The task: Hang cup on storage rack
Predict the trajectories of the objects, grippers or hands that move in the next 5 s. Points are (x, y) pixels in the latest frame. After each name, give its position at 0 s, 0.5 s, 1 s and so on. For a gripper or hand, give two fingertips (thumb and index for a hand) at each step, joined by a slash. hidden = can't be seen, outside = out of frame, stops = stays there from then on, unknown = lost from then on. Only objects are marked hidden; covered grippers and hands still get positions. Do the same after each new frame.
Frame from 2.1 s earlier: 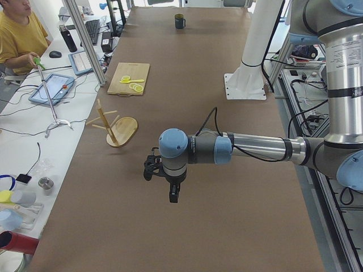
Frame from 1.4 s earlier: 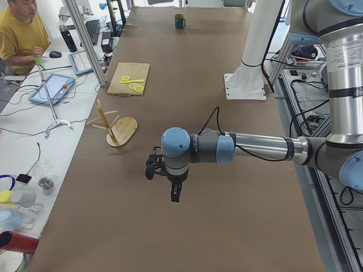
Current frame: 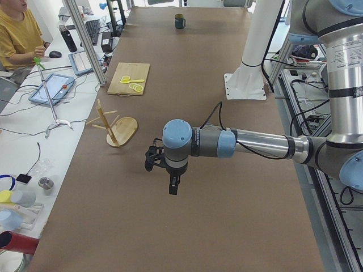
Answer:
dark teal mug with yellow interior: (180, 22) (180, 22) (180, 22) (180, 22) (180, 22) (180, 22) (179, 22) (177, 24) (176, 31) (177, 50) (181, 64)
robot's left gripper: (174, 191)/(178, 170) (174, 188)/(178, 168) (173, 188)/(177, 167) (173, 188)/(177, 168) (173, 188)/(177, 168) (173, 188)/(177, 168) (172, 188)/(177, 168) (170, 187)/(175, 167) stops
robot's right gripper: (186, 7)/(185, 3) (187, 8)/(186, 5) (186, 8)/(185, 4) (181, 12)/(180, 8) (180, 16)/(180, 12) (181, 18)/(181, 15) (182, 19)/(181, 17) (179, 18)/(179, 18) (177, 27)/(177, 27) (179, 47)/(180, 47) (184, 65)/(185, 65)

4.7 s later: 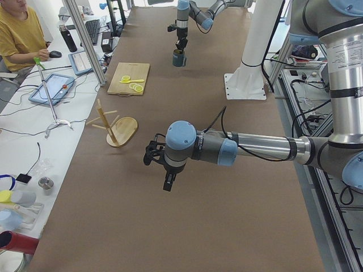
dark teal mug with yellow interior: (179, 58) (182, 67) (185, 76) (186, 79) stops
robot's left gripper: (168, 186)/(174, 167) (169, 186)/(174, 166) (170, 186)/(175, 166) (170, 185)/(176, 165) (169, 179)/(175, 159) (164, 159)/(173, 142) (161, 127)/(173, 115) (158, 107)/(170, 97) (166, 97)/(178, 89) (179, 91)/(189, 84) (186, 86)/(195, 79)
robot's right gripper: (181, 55)/(181, 55) (186, 68)/(187, 68) (188, 73)/(188, 73) (190, 75)/(191, 75) (188, 74)/(193, 70) (181, 58)/(187, 54) (177, 44)/(180, 39) (175, 32)/(176, 26) (173, 22)/(173, 17) (173, 19)/(173, 14) (175, 18)/(174, 13)

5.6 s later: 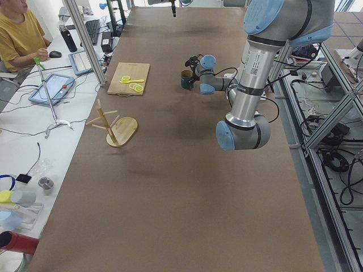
dark teal mug with yellow interior: (187, 80) (187, 80) (187, 80) (187, 80) (187, 80) (187, 80) (187, 80) (187, 80) (186, 79) (178, 76) (163, 71)
robot's left gripper: (189, 84)/(197, 79) (189, 84)/(195, 79) (188, 84)/(194, 80) (189, 81)/(195, 77) (191, 82)/(197, 78) (191, 82)/(197, 78) (189, 82)/(194, 78) (189, 83)/(193, 80) (189, 84)/(191, 82) (184, 80)/(186, 78) (169, 75)/(170, 72)

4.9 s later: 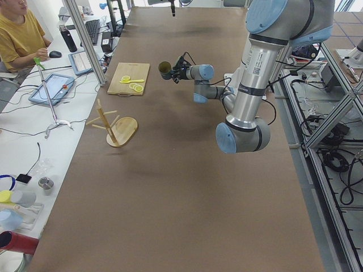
dark teal mug with yellow interior: (166, 71) (139, 72) (125, 76) (111, 79) (98, 82) (96, 85) (98, 89) (102, 92) (106, 95) (104, 97) (103, 99)
robot's left gripper: (171, 75)/(173, 73) (149, 76)/(149, 72) (128, 77)/(127, 74) (112, 76)/(110, 73) (105, 78)/(101, 76) (103, 81)/(100, 79) (103, 87)/(100, 85) (108, 91)/(104, 90) (113, 92)/(109, 91) (112, 94)/(108, 93) (111, 98)/(107, 97)

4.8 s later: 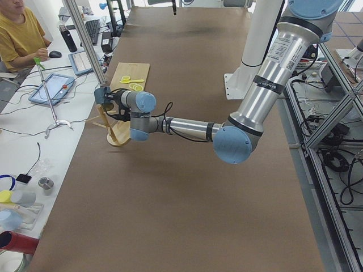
robot's left gripper: (111, 97)/(107, 96) (111, 99)/(107, 98) (112, 100)/(107, 99) (120, 99)/(104, 96) (125, 107)/(110, 99) (122, 124)/(109, 112) (120, 147)/(113, 129) (109, 171)/(110, 150) (117, 188)/(122, 168) (135, 183)/(140, 163) (152, 179)/(156, 158)

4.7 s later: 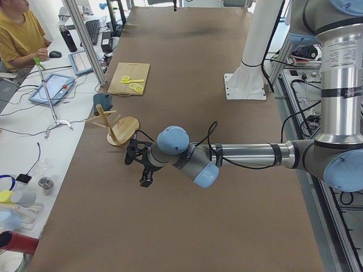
human hand: (45, 49)/(48, 52) (45, 49)/(48, 52) (45, 49)/(48, 52) (45, 49)/(48, 52) (45, 49)/(49, 52) (45, 49)/(48, 51) (44, 49)/(47, 51) (43, 48)/(46, 51) (42, 47)/(45, 50) (41, 46)/(44, 50) (37, 46)/(41, 48)
robot's left gripper: (142, 181)/(146, 160) (156, 179)/(160, 159) (164, 185)/(167, 166) (176, 192)/(178, 172) (182, 197)/(185, 177) (183, 199)/(185, 179) (180, 195)/(183, 175) (181, 192)/(183, 172) (180, 193)/(182, 173) (179, 193)/(182, 173) (177, 191)/(179, 171)

